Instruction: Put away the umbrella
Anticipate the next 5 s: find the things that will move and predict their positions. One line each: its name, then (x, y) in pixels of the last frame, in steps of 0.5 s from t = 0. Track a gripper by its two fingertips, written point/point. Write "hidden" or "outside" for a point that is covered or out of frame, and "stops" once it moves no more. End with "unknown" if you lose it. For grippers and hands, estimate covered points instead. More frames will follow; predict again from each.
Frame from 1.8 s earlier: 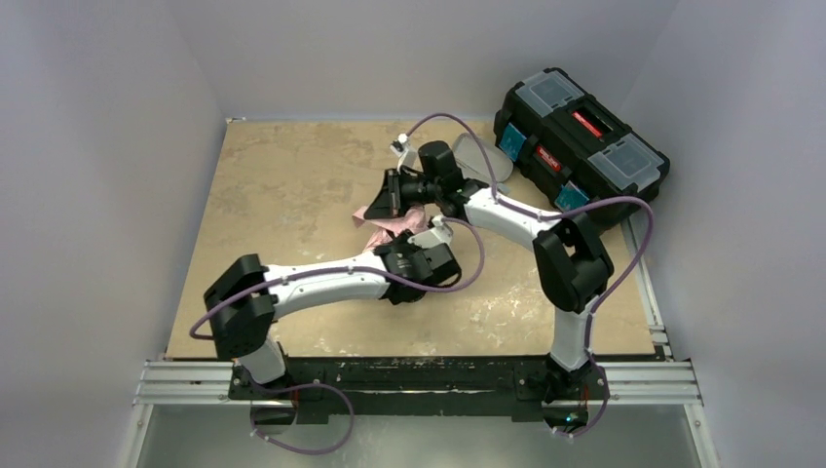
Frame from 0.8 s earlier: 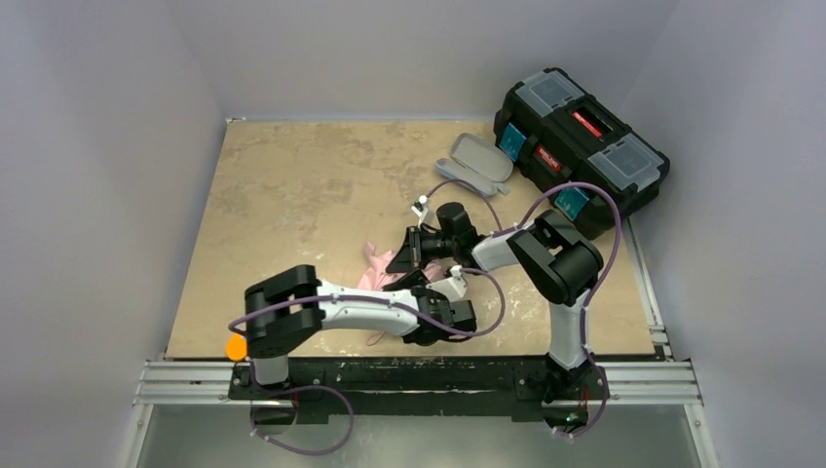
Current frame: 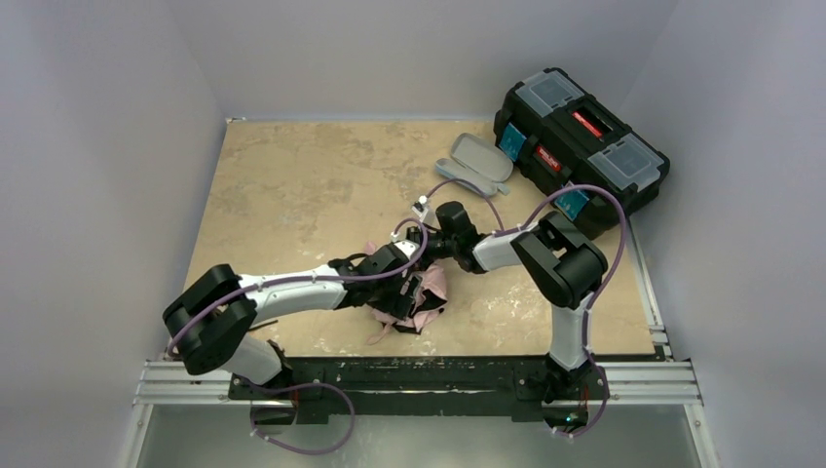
pink folding umbrella: (413, 296) (413, 294) (413, 292) (410, 290) (415, 297) (416, 297) (407, 278) (398, 259) (390, 255) (391, 276) (398, 292)
robot's left gripper: (380, 297)/(407, 310) (396, 295)/(407, 302) (394, 297)/(405, 306) (398, 296)/(406, 307) (388, 283)/(414, 313) (386, 281)/(416, 305) (401, 288)/(414, 298) (398, 284)/(407, 290) (383, 253)/(394, 260) (384, 285)/(391, 294) (388, 299)/(397, 310)
robot's right gripper: (389, 271)/(390, 271) (392, 267)/(393, 267) (380, 255)/(381, 255) (382, 277)/(383, 277) (382, 277)/(382, 277) (382, 277)/(382, 277) (382, 273)/(383, 273) (377, 263)/(378, 263) (357, 215)/(357, 215) (376, 264)/(376, 264) (380, 275)/(381, 275)

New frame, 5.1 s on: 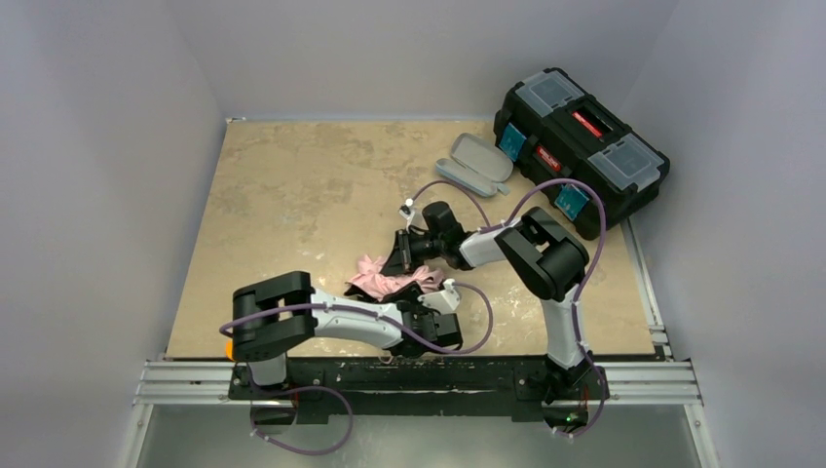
robot's left gripper: (388, 297)/(400, 313) (387, 289)/(416, 318) (373, 283)/(407, 305) (378, 296)/(411, 313) (401, 302)/(406, 305) (389, 298)/(394, 304) (395, 303)/(399, 309) (385, 289)/(410, 318) (373, 288)/(402, 315) (402, 304)/(406, 307) (386, 286)/(391, 291)
robot's right gripper: (381, 276)/(381, 276) (381, 280)/(382, 280) (381, 280)/(382, 280) (381, 280)/(382, 280) (381, 275)/(382, 275) (373, 261)/(374, 261) (387, 284)/(387, 284) (387, 286)/(388, 286) (387, 286)/(388, 286) (383, 277)/(384, 277) (371, 255)/(372, 255)

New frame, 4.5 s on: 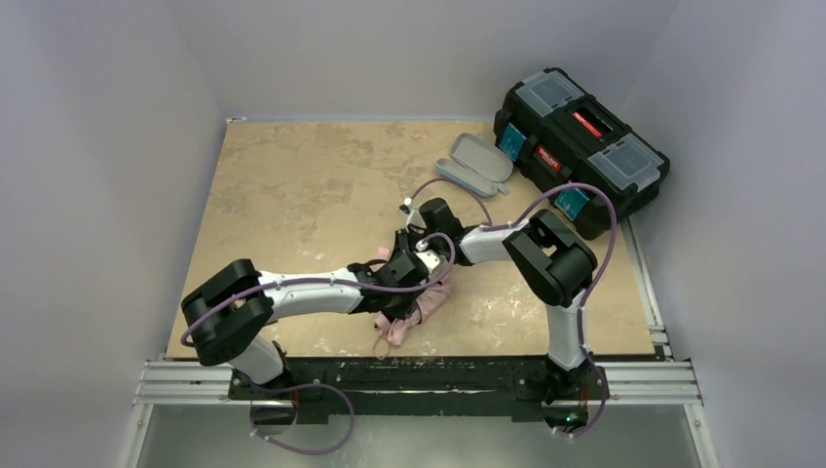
pink folding umbrella: (410, 304) (405, 295) (419, 313) (421, 326) (421, 326) (421, 326) (424, 324) (424, 317) stops
robot's left gripper: (402, 303)/(406, 307) (386, 285)/(392, 290) (403, 301)/(405, 306) (396, 291)/(404, 317) (395, 305)/(414, 340) (386, 300)/(413, 333) (392, 318)/(419, 344) (406, 320)/(411, 324) (385, 281)/(390, 286) (388, 298)/(392, 307) (383, 296)/(392, 318)
robot's right gripper: (383, 276)/(383, 276) (371, 255)/(372, 256) (391, 293)/(392, 293) (394, 298)/(395, 298) (393, 297)/(394, 297) (391, 296)/(392, 296) (391, 296)/(391, 296) (386, 288)/(387, 289) (375, 255)/(376, 255) (390, 280)/(391, 280) (395, 281)/(396, 281)

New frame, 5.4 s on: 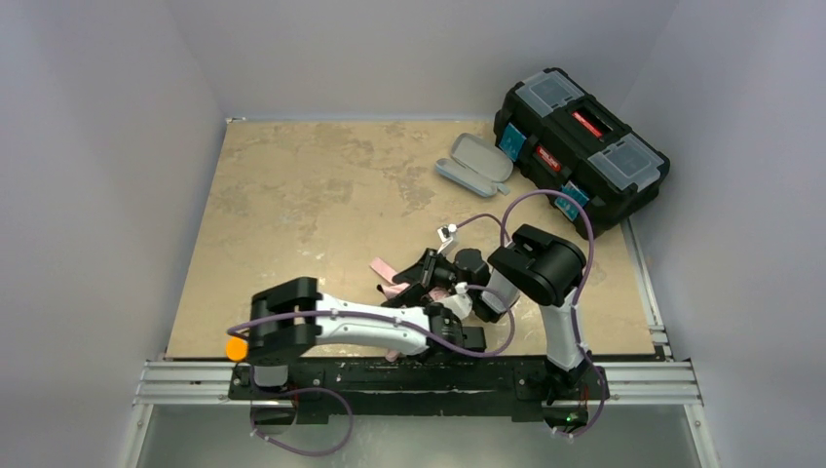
pink folding umbrella: (418, 318) (418, 318) (418, 318) (415, 315) (408, 299) (408, 294) (413, 302) stops
robot's left gripper: (383, 303)/(408, 334) (377, 302)/(404, 332) (399, 313)/(413, 329) (403, 315)/(408, 321) (397, 300)/(402, 306) (392, 287)/(397, 293) (401, 301)/(405, 307) (395, 299)/(404, 317) (400, 308)/(425, 342) (384, 291)/(415, 316) (406, 304)/(413, 309)
robot's right gripper: (395, 281)/(396, 281) (395, 281)/(396, 281) (394, 281)/(395, 281) (393, 285)/(394, 285) (386, 275)/(387, 275) (373, 263)/(374, 263) (395, 285)/(396, 285) (397, 280)/(397, 280) (396, 277)/(396, 277) stops

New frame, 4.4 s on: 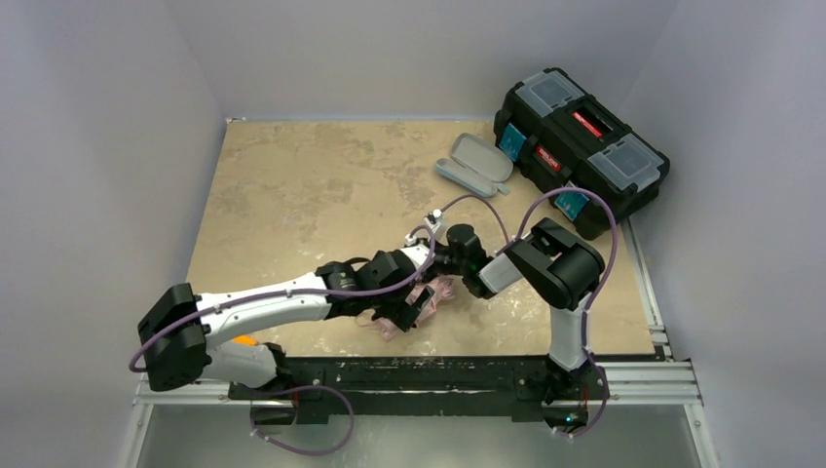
pink folding umbrella: (414, 305) (414, 300) (413, 294) (406, 282) (409, 301) (409, 303) (409, 304) (410, 304) (410, 298) (408, 285) (406, 291)
robot's left gripper: (384, 291)/(415, 317) (402, 303)/(414, 310) (396, 298)/(404, 304) (387, 282)/(393, 288) (397, 299)/(401, 307) (392, 293)/(412, 320) (373, 287)/(405, 308) (390, 303)/(413, 316) (401, 305)/(408, 310) (397, 293)/(403, 300) (391, 282)/(394, 288)
robot's right gripper: (395, 277)/(396, 277) (396, 274)/(397, 274) (394, 263)/(394, 263) (380, 249)/(381, 249) (394, 282)/(395, 282) (395, 280)/(396, 280) (394, 278)/(395, 278) (394, 276)/(395, 276) (397, 273)/(398, 273) (388, 259)/(389, 258) (380, 254)/(381, 254)

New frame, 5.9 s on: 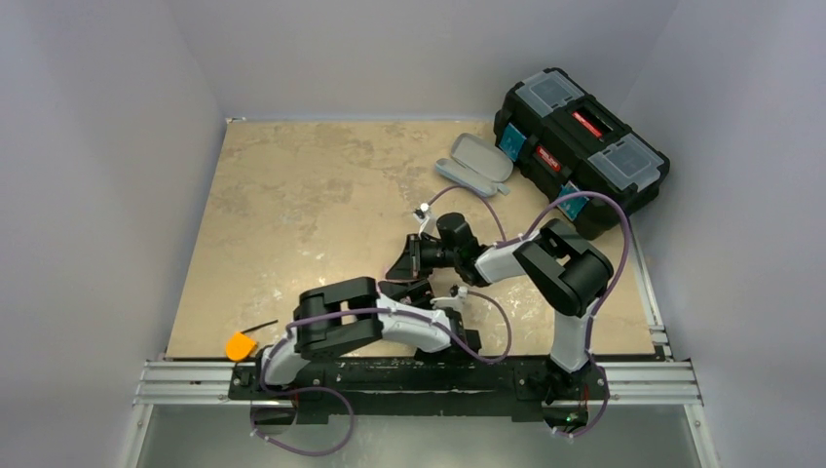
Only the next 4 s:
robot's left gripper: (382, 284)/(393, 307) (368, 269)/(404, 290) (382, 298)/(408, 311) (392, 297)/(400, 302) (383, 295)/(390, 302) (387, 301)/(391, 308) (382, 288)/(410, 310) (370, 292)/(406, 305) (396, 294)/(402, 297)

